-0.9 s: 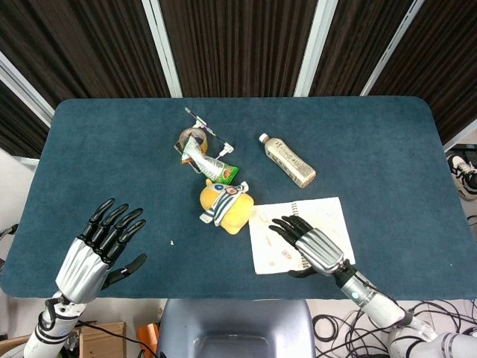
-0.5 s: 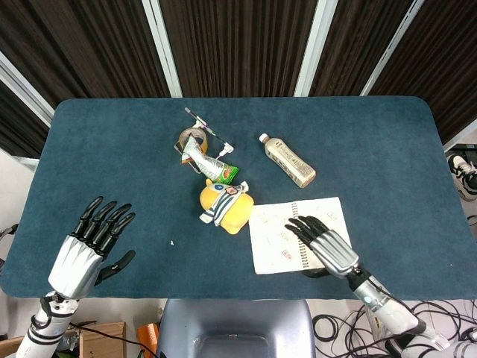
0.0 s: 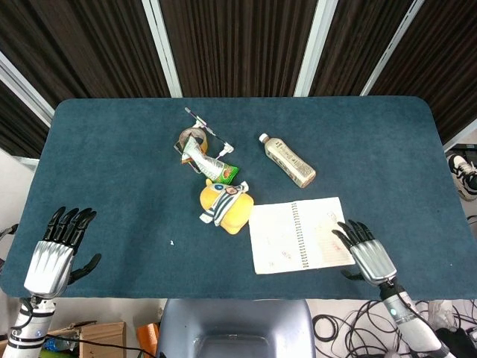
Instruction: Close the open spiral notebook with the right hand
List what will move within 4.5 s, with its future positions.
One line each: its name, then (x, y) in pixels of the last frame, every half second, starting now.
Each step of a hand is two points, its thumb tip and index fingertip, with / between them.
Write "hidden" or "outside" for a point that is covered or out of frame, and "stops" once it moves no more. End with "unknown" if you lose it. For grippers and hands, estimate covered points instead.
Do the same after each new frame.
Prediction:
spiral notebook: (300, 236) (300, 236) (300, 235) (300, 233) (299, 230) (306, 230) (286, 228) (275, 226) stops
right hand: (342, 271)/(332, 231) (338, 269)/(328, 229) (335, 268)/(327, 230) (339, 262)/(330, 227) (339, 252)/(334, 230) (342, 248)/(337, 235) (295, 252)/(285, 242) (268, 254)/(254, 248) (280, 249)/(261, 237) (303, 242)/(278, 217)

